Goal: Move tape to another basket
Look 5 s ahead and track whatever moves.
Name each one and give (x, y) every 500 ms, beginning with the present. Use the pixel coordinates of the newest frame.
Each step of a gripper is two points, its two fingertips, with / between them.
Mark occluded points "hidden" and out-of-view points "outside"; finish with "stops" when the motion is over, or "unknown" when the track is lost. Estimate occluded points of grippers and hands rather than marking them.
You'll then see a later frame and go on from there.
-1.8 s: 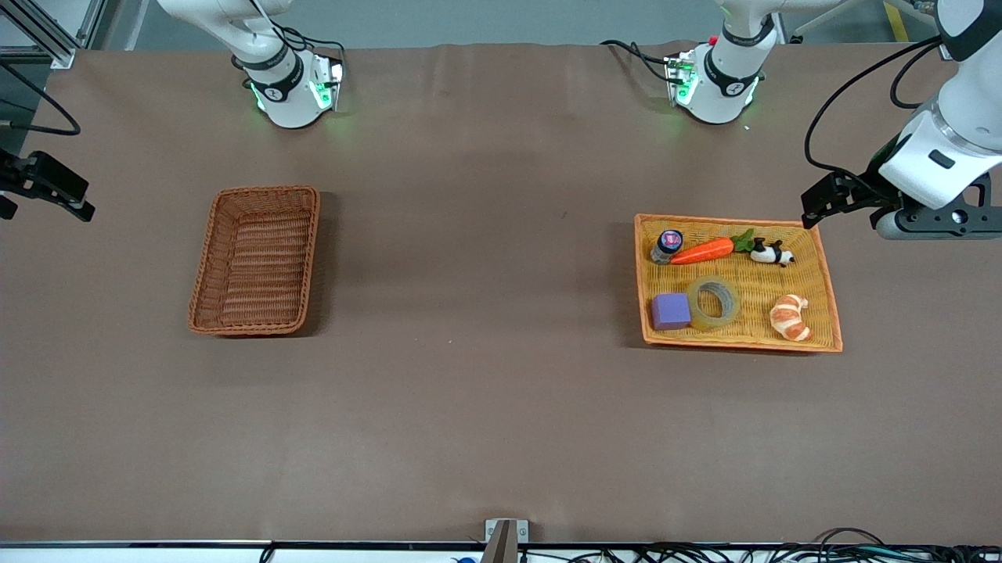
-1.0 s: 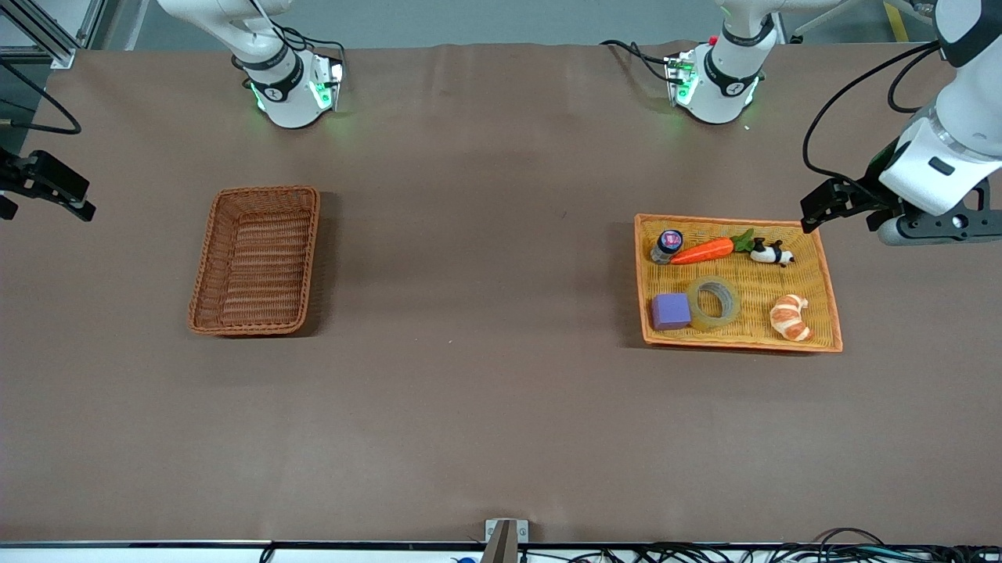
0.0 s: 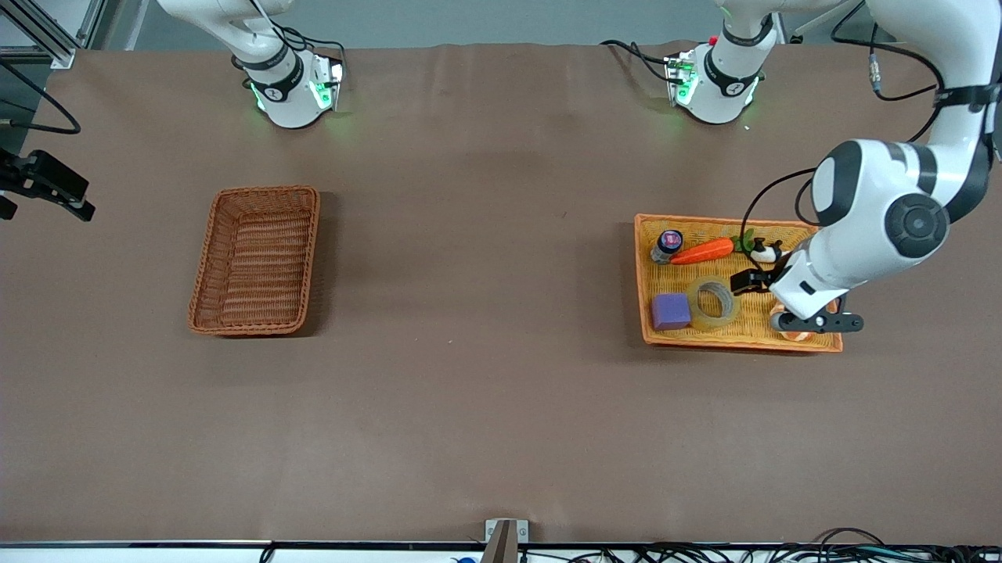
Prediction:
yellowish tape roll: (712, 303) (712, 303) (712, 303) (712, 303) (713, 303) (721, 286) (615, 293) (536, 295) (483, 301) (478, 308) (478, 308)
robot's left gripper: (737, 291)/(785, 292) (717, 301)/(760, 302) (706, 303)/(747, 305) (711, 305)/(738, 306) (729, 302)/(739, 303) (744, 290)/(755, 290) (630, 298)/(642, 300) (518, 301)/(528, 300) (494, 303)/(504, 302) (480, 312)/(513, 310) (546, 325)/(594, 318)
robot's right gripper: (16, 213)/(88, 215) (16, 213)/(88, 215) (16, 213)/(88, 215) (16, 213)/(88, 215) (16, 213)/(88, 215) (16, 213)/(88, 215) (16, 213)/(88, 215) (9, 213)/(82, 216) (1, 227)/(73, 231) outside/(70, 230) (201, 272)/(257, 273)

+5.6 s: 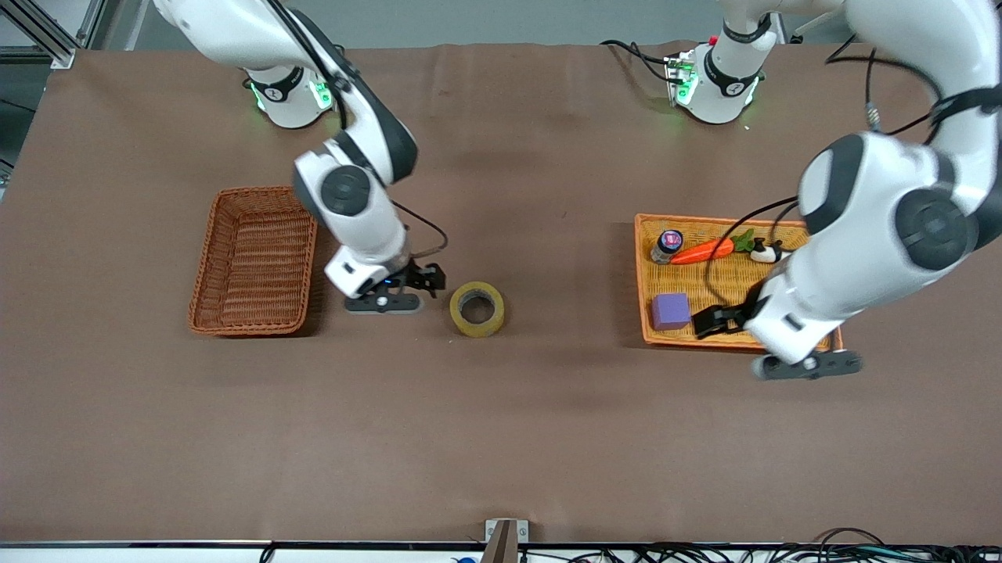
yellowish tape roll: (478, 308) (478, 308) (478, 308) (475, 313) (459, 322) (428, 328) (289, 306) (226, 272) (248, 256) (265, 246) (266, 247)
robot's left gripper: (699, 333)/(753, 330) (762, 271)/(820, 268) (777, 236)/(837, 234) (795, 235)/(853, 233) (797, 235)/(857, 233) (808, 235)/(870, 233) (801, 231)/(862, 231) (789, 233)/(850, 234) stops
robot's right gripper: (386, 295)/(431, 294) (428, 297)/(469, 301) (431, 304)/(471, 311) (436, 310)/(464, 315) (440, 323)/(449, 325) (417, 321)/(427, 323) (246, 310)/(257, 310) (174, 275)/(185, 272) (219, 265)/(228, 262) (233, 253)/(245, 249) (200, 274)/(242, 260)

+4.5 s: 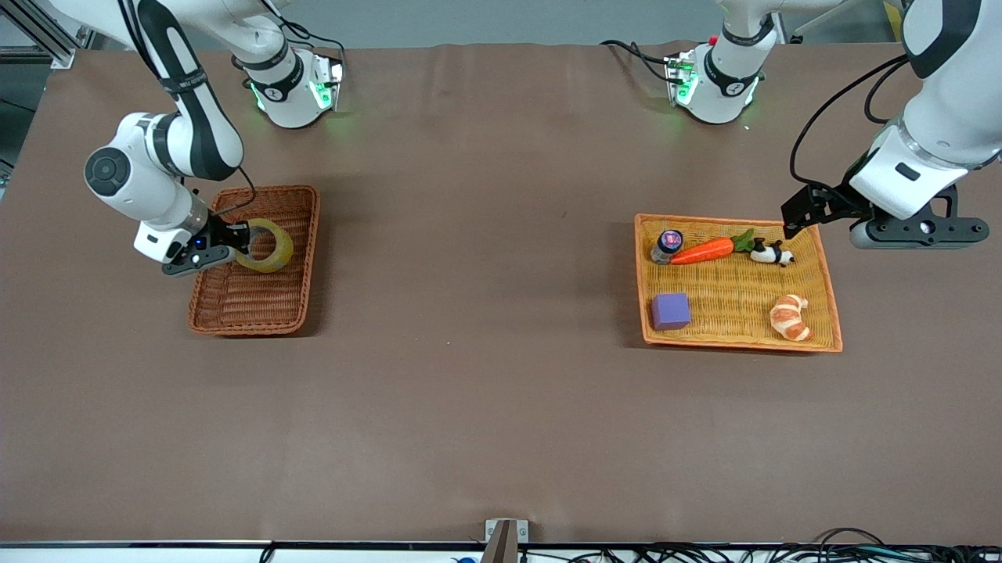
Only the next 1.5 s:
robot's right gripper: (234, 253)/(244, 250) (205, 270)/(244, 257) (137, 300)/(189, 285) (63, 259)/(125, 249)

